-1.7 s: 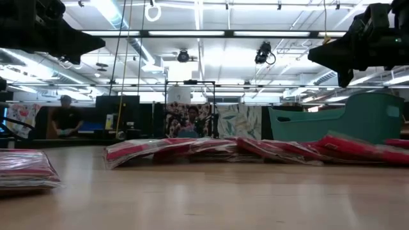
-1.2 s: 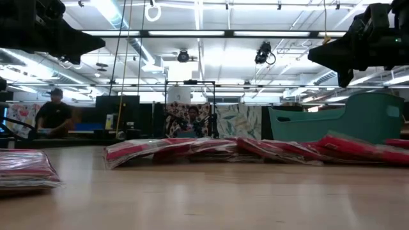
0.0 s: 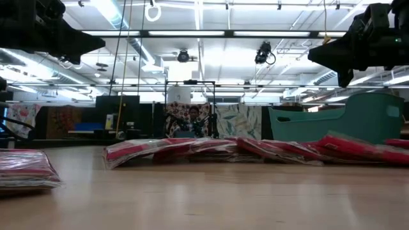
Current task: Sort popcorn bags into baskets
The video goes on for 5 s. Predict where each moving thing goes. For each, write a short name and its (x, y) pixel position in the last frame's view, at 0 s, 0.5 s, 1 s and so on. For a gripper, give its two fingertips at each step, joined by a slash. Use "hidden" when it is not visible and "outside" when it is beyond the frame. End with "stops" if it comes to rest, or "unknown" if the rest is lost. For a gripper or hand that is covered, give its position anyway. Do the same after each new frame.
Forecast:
robot's left gripper: (105, 45)/(104, 44) (106, 32)/(105, 31) (104, 13)/(103, 11) (132, 55)/(132, 54) (154, 78)/(154, 76) (127, 93)/(122, 85) (55, 87)/(44, 75) (80, 113)/(70, 110) (160, 117)/(158, 115) (171, 133)/(173, 145) (164, 135)/(171, 153)
robot's right gripper: (309, 53)/(307, 57) (309, 45)/(308, 50) (310, 35)/(309, 40) (299, 51)/(299, 54) (288, 52)/(287, 56) (273, 62)/(273, 64) (272, 54)/(271, 56) (268, 52)/(268, 54) (266, 61)/(266, 62) (266, 66)/(267, 67) (266, 65)/(267, 66)

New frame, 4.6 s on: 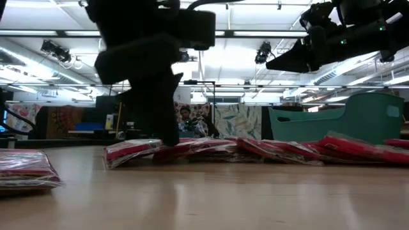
red popcorn bag: (144, 152) (144, 152) (142, 146) (143, 106) (184, 65) (240, 55) (277, 66) (296, 81) (310, 87) (312, 100) (300, 110)
robot's left gripper: (170, 134)/(174, 147) (162, 140)/(167, 159) (153, 153)/(153, 169) (154, 105)/(154, 105) (187, 22)/(187, 22) (241, 25)/(242, 25) (270, 51)/(271, 50) (284, 57)/(284, 56) (301, 63)/(301, 62) (302, 84)/(304, 81) (282, 84)/(288, 79)
robot's right gripper: (266, 65)/(267, 66) (266, 65)/(267, 65) (266, 60)/(266, 61) (269, 58)/(268, 59) (272, 62)/(271, 63) (277, 32)/(278, 32) (297, 13)/(298, 14) (299, 5)/(301, 6) (299, 3)/(300, 4) outside/(301, 0) outside

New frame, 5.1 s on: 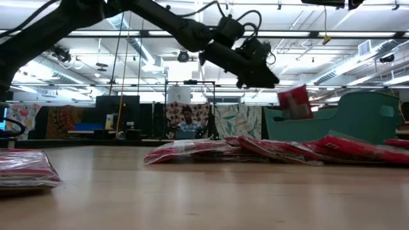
red popcorn bag: (298, 112) (299, 127) (299, 127) (299, 127) (299, 127) hidden hidden hidden hidden hidden hidden
robot's left gripper: (276, 86)/(281, 82) (270, 88)/(270, 90) (258, 88)/(256, 89) (222, 85)/(220, 85) (202, 85)/(198, 86) (173, 90)/(167, 89) (177, 101)/(172, 101) (207, 118)/(202, 119) (218, 124)/(223, 134) (240, 111)/(235, 137) (254, 130)/(242, 155)
robot's right gripper: outside outside/(303, 1) (303, 16)/(305, 17) (286, 51)/(287, 52) (295, 106)/(295, 106) (299, 135)/(300, 135) (288, 101)/(288, 101) (282, 79)/(283, 80) (280, 69)/(281, 69) (278, 65)/(278, 65) (277, 64)/(277, 64)

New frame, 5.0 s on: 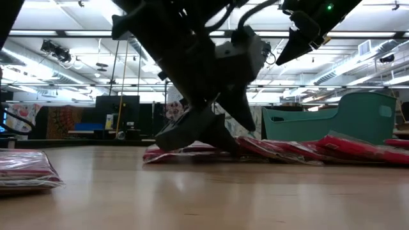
red popcorn bag: (270, 150) (268, 148) (244, 90) (272, 79) (306, 68) (311, 98) hidden hidden hidden hidden hidden
robot's left gripper: (254, 130)/(242, 155) (256, 142)/(254, 147) (233, 73)/(232, 74) (264, 67)/(264, 68) (295, 64)/(296, 65) (306, 86)/(307, 87) (306, 91)/(316, 94) (310, 77)/(315, 77) (288, 101)/(287, 106) (289, 100)/(285, 105) (327, 112)/(315, 130)
robot's right gripper: (277, 64)/(277, 64) (279, 62)/(279, 62) (291, 56)/(291, 56) (293, 24)/(293, 24) (295, 10)/(296, 10) (295, 9)/(295, 9) (295, 8)/(295, 9) (295, 8)/(295, 9) (295, 7)/(295, 8) (301, 1)/(301, 1) (301, 2)/(301, 3)

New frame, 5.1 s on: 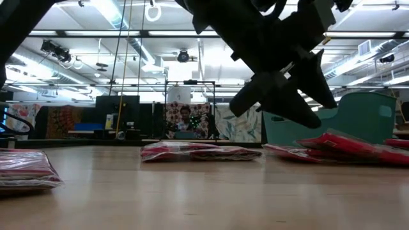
red popcorn bag: (351, 147) (347, 143) (343, 139) (324, 112) (300, 78) hidden hidden hidden hidden hidden hidden
robot's left gripper: (333, 106)/(320, 127) (342, 139)/(326, 162) (332, 147)/(330, 150) (288, 83)/(287, 84) (299, 58)/(299, 59) (311, 88)/(312, 90) (320, 67)/(327, 72) (284, 83)/(284, 86) (217, 81)/(214, 87) (156, 81)/(143, 86) (191, 115)/(189, 123)
robot's right gripper: (301, 2)/(301, 3) (301, 2)/(301, 2) (301, 2)/(301, 2) (301, 2)/(301, 3) outside/(299, 0) outside stops

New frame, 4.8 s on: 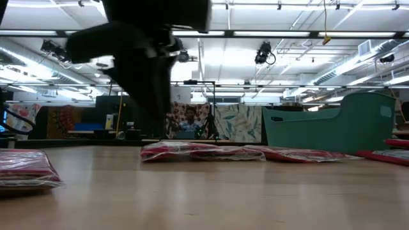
red popcorn bag: (180, 151) (180, 151) (180, 151) (175, 132) (169, 113) (212, 83) (229, 73) (248, 68) (267, 63) (295, 77) (309, 104)
robot's left gripper: (169, 112)/(161, 120) (200, 122)/(201, 138) (194, 140)/(191, 166) (173, 153)/(172, 157) (183, 79)/(183, 79) (215, 38)/(215, 38) (226, 28)/(226, 28) (240, 12)/(240, 12) (217, 28)/(219, 30) (207, 44)/(208, 46) (180, 58)/(180, 60)
robot's right gripper: outside outside outside outside outside (274, 26)/(269, 30) (250, 39)/(241, 46) (245, 42)/(244, 43) (263, 53)/(263, 53) (286, 73)/(286, 73) (300, 102)/(301, 103)

